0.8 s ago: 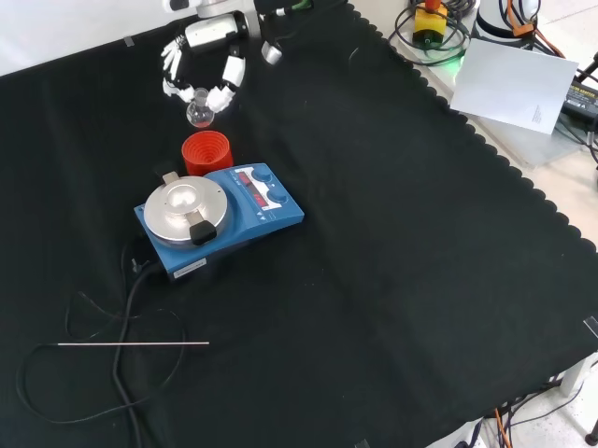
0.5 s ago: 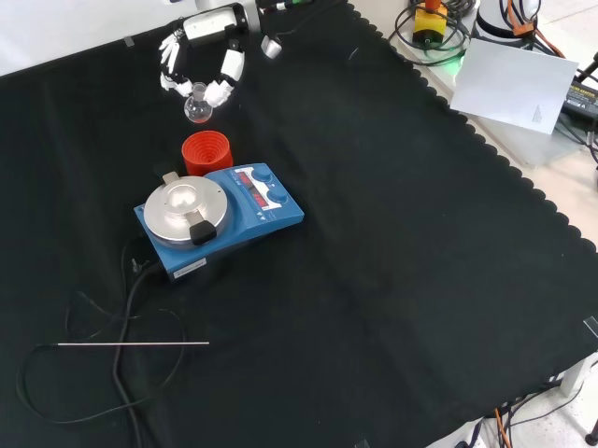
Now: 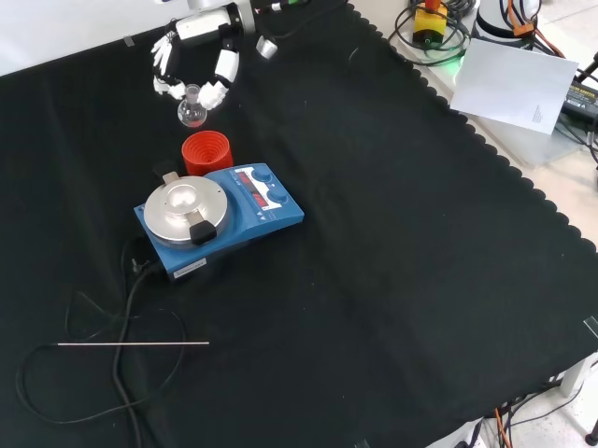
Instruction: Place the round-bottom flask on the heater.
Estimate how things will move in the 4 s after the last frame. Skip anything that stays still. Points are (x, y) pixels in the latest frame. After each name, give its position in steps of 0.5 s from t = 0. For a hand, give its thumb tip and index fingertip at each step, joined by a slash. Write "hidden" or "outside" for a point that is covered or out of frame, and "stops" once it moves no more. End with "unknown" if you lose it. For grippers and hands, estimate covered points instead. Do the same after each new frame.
clear round-bottom flask: (192, 108) (191, 132) (190, 161) (186, 176) (183, 186) stops
white five-fingered robot hand: (202, 99)/(183, 93) (200, 120)/(180, 117) (199, 151)/(178, 148) (195, 166)/(175, 164) (191, 175)/(172, 174) (189, 176)/(169, 175) (183, 174)/(163, 174) (184, 170)/(154, 170) (188, 158)/(148, 158)

